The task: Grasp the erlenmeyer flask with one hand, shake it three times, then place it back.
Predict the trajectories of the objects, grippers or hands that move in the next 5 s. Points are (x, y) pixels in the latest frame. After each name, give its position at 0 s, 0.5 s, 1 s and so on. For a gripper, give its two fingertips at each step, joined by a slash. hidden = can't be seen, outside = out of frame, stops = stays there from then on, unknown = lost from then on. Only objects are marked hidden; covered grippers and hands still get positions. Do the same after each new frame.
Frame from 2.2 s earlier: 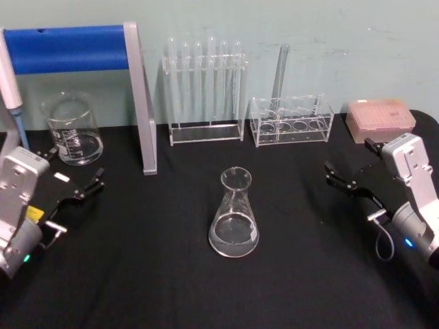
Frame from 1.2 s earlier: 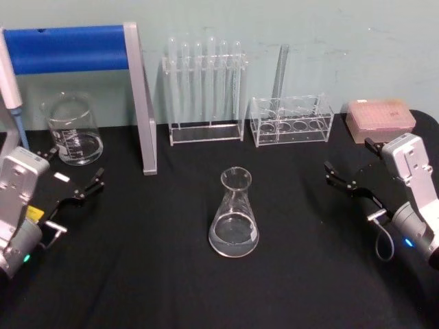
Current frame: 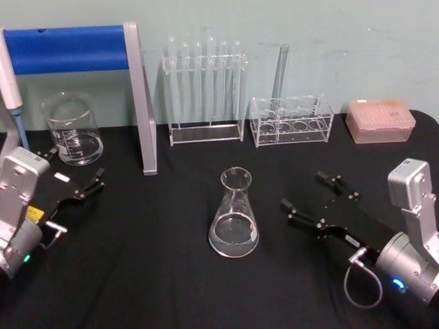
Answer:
glass erlenmeyer flask: (235, 216) (235, 216) (235, 216) (235, 216) (235, 216) (235, 215) (235, 215) (244, 194) (255, 174) (261, 164) (260, 166)
robot's right gripper: (285, 202)/(319, 176) (257, 216)/(287, 187) (232, 210)/(260, 179) (219, 203)/(247, 173) (217, 200)/(246, 170) (219, 198)/(243, 172) (225, 191)/(238, 178) (234, 170)/(248, 156) (250, 142)/(266, 129) stops

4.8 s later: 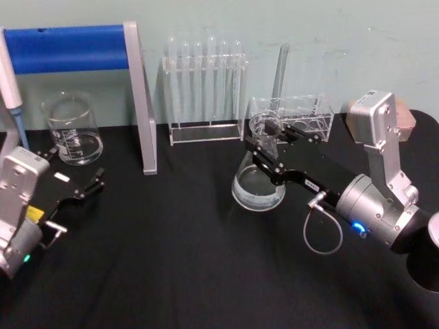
glass erlenmeyer flask: (261, 165) (260, 167) (231, 184) (188, 217) (176, 229) (240, 172) (311, 137) (314, 139) (268, 160) (228, 185) (204, 200)
robot's right gripper: (251, 139)/(268, 126) (251, 140)/(268, 128) (220, 158)/(236, 143) (166, 198)/(181, 178) (158, 205)/(172, 185) (229, 145)/(246, 131) (307, 109)/(325, 100) (323, 106)/(342, 99) (234, 140)/(251, 127) (172, 186)/(187, 168) (191, 171)/(207, 154)

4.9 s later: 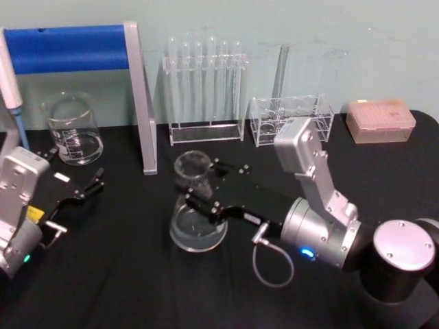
glass erlenmeyer flask: (197, 205) (232, 182) (268, 158) (303, 135) (224, 176) (192, 207) (233, 175) (300, 138) (309, 136) (272, 148) (242, 164)
robot's right gripper: (182, 179)/(197, 162) (248, 129)/(265, 117) (315, 101)/(333, 93) (297, 107)/(315, 98) (210, 151)/(226, 136) (175, 182)/(190, 165) (222, 147)/(238, 133) (294, 110)/(313, 101) (310, 106)/(329, 98) (264, 119)/(281, 109) (234, 135)/(251, 124)

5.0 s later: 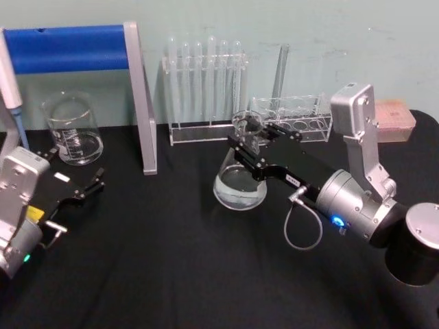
glass erlenmeyer flask: (242, 164) (241, 165) (237, 178) (234, 192) (232, 206) (231, 211) (230, 212) stops
robot's right gripper: (234, 135)/(251, 124) (233, 137)/(249, 125) (230, 142)/(247, 130) (223, 168)/(239, 155) (222, 181)/(236, 169) (220, 185)/(235, 174) (219, 188)/(234, 176) (219, 189)/(234, 177) (212, 195)/(241, 172) (211, 196)/(243, 170) (229, 219)/(257, 188)

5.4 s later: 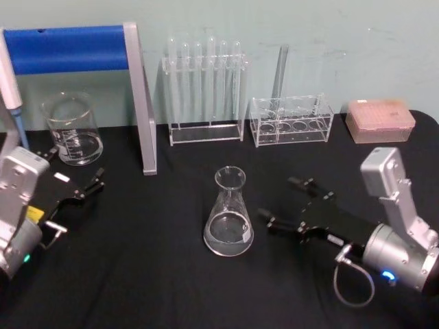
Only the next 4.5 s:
robot's right gripper: (263, 212)/(292, 181) (300, 156)/(338, 137) (302, 150)/(340, 127) stops

